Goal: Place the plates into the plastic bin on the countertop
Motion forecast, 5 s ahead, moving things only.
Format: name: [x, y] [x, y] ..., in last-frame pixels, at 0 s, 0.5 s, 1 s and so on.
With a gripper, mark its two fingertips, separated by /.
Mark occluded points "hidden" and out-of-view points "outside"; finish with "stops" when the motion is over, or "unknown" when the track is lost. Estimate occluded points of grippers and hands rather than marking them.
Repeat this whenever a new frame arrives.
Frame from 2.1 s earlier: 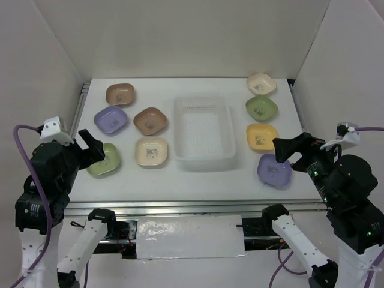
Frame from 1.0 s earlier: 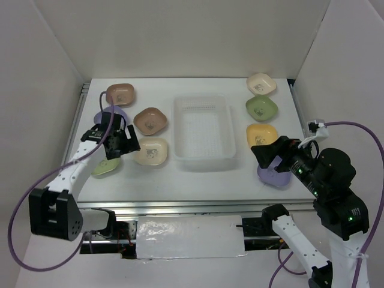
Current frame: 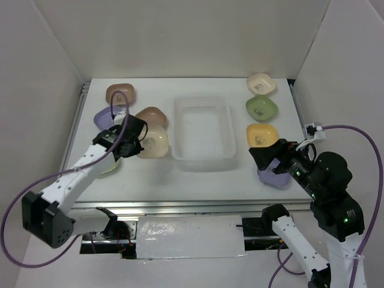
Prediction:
cream square plate: [152, 142] [179, 101] [203, 114] [202, 121] [201, 121] [201, 121] [201, 121] [201, 121] [200, 122] hidden hidden
yellow square plate: [262, 137] [262, 137] [262, 137] [262, 137] [262, 132] [261, 128] [248, 115] [208, 97] [199, 121] stops
green square plate: [262, 108] [262, 108] [262, 108] [262, 108] [267, 108] [272, 109] stops
robot's left gripper: [134, 149]/[134, 149] [169, 108]/[169, 108] [185, 122]/[192, 120] [176, 121]/[195, 116] [143, 118]/[164, 114] [128, 129]/[150, 125] [122, 131]/[144, 125] [121, 136]/[143, 130] [119, 137]/[140, 129] [127, 134]/[145, 126] [133, 132]/[146, 123]
robot's right gripper: [250, 145]/[269, 146] [263, 125]/[282, 138] [279, 123]/[293, 141] [274, 132]/[288, 146] [273, 142]/[280, 148] [276, 141]/[276, 141] [264, 126]/[264, 126] [220, 104]/[220, 104] [215, 124]/[215, 124] [204, 117]/[223, 122] [209, 122]/[228, 124]

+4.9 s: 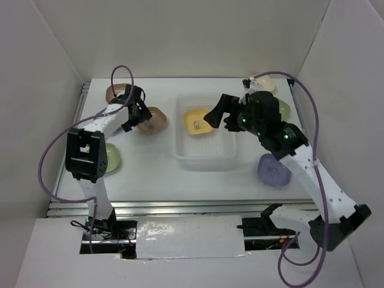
brown square plate: [150, 121] [154, 118] [164, 111] [197, 102] [199, 123] [199, 121] [199, 121] [199, 121] [199, 121] [199, 121] hidden
purple square plate: [275, 170] [275, 170] [275, 170] [275, 170] [275, 170] [275, 170] [273, 169] [268, 162] [268, 128] [207, 109] [198, 120]
robot's left gripper: [131, 129]/[147, 119] [141, 128]/[142, 127] [140, 107]/[140, 107] [184, 107]/[184, 107] [179, 120]/[197, 115] [148, 111]/[169, 106] [138, 135]/[159, 131] [134, 134]/[154, 130] [114, 135]/[135, 127] [86, 148]/[105, 135] [82, 161]/[99, 147]
robot's right gripper: [205, 116]/[224, 119] [218, 125]/[236, 125] [233, 122]/[253, 128] [257, 130]/[275, 142] [263, 134]/[280, 148] [272, 162]/[283, 181] [269, 172]/[277, 191] [271, 178]/[272, 181] [284, 139]/[284, 139] [222, 110]/[222, 110] [205, 108]/[220, 109]

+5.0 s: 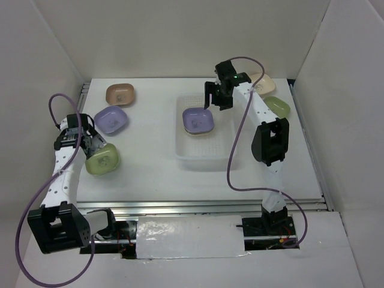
green square plate: [103, 159] [103, 159] [104, 156] [101, 145] [187, 110] [200, 107] [196, 115] [194, 120] stops
purple square plate: [110, 119] [110, 119] [110, 119] [110, 119] [110, 119] [110, 119] [110, 119] [110, 119] [110, 119] [123, 113] [174, 95]
robot's left gripper: [82, 161]/[99, 147] [81, 174]/[97, 159] [91, 175]/[96, 171] [92, 162]/[92, 162] [170, 118]/[170, 118] [188, 116]/[188, 116] [173, 108]/[192, 97] [95, 118]/[110, 104] [96, 134]/[107, 124] [98, 137]/[98, 137] [170, 106]/[170, 106]
robot's right gripper: [205, 108]/[221, 109] [205, 115]/[222, 111] [217, 133]/[230, 122] [226, 129]/[240, 120] [247, 105]/[264, 111] [254, 105]/[271, 114] [253, 105]/[270, 114] [241, 113]/[256, 119] [235, 116]/[250, 119] [235, 117]/[250, 119] [242, 109]/[258, 116]

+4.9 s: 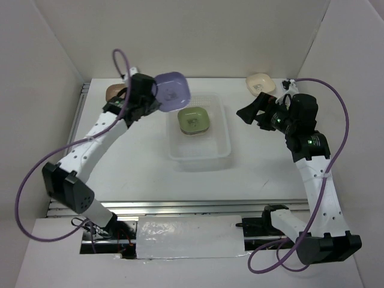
purple square plate: [172, 92] [185, 106] [194, 117] [194, 119] [194, 119] [194, 119] [194, 119] [194, 119] hidden hidden hidden
brown square plate: [120, 95] [120, 95] [120, 95] [120, 95] [120, 95] [123, 98] [163, 103] [199, 105] [196, 112] [194, 118] [194, 118]
robot's left gripper: [155, 104]/[155, 104] [177, 113]/[181, 112] [147, 92]/[165, 80] [108, 104]/[124, 96] [101, 104]/[115, 94] [109, 103]/[109, 103] [171, 96]/[171, 96] [187, 120]/[187, 120] [177, 125]/[190, 109] [164, 128]/[185, 121] [143, 151]/[164, 150]
robot's right gripper: [239, 110]/[255, 116] [248, 106]/[263, 116] [247, 107]/[263, 116] [239, 112]/[254, 119] [233, 115]/[249, 120] [236, 113]/[252, 117] [249, 106]/[265, 116] [257, 104]/[273, 115] [258, 105]/[273, 116] [277, 117]/[288, 133] [278, 114]/[287, 127]

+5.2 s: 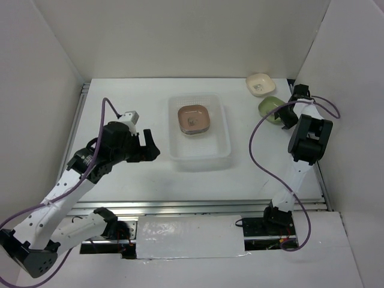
green square plate: [274, 110] [260, 111] [213, 97] [194, 116] stops
cream square plate: [260, 85] [260, 85] [260, 85] [260, 85] [260, 85] [260, 85] [260, 85] [260, 84] [256, 80] [231, 52] [192, 101]
robot's left gripper: [139, 152]/[159, 151] [127, 155]/[148, 153] [117, 153]/[138, 150] [121, 154]/[142, 152] [120, 153]/[141, 151] [121, 154]/[142, 152] [123, 154]/[143, 153] [122, 154]/[143, 153] [123, 154]/[144, 153] [117, 153]/[138, 151] [99, 155]/[121, 149]
robot's right gripper: [277, 119]/[284, 128] [279, 123]/[279, 123] [229, 107]/[229, 107] [202, 115]/[220, 121] [255, 85]/[270, 99] [264, 90]/[272, 105] [262, 88]/[268, 101] [262, 90]/[264, 95] [261, 97]/[261, 97] [249, 67]/[249, 67] [208, 108]/[208, 108]

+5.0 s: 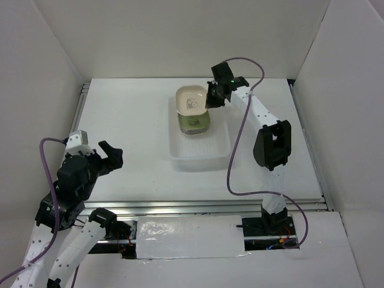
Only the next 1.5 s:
cream square plate: [192, 100] [194, 114] stops
robot's left gripper: [100, 155]/[121, 149] [99, 156]/[120, 149] [98, 148]/[121, 140] [65, 157]/[90, 146]
robot's right gripper: [208, 106]/[208, 106] [200, 114]/[218, 117] [243, 114]/[265, 120] [281, 142]/[304, 148]

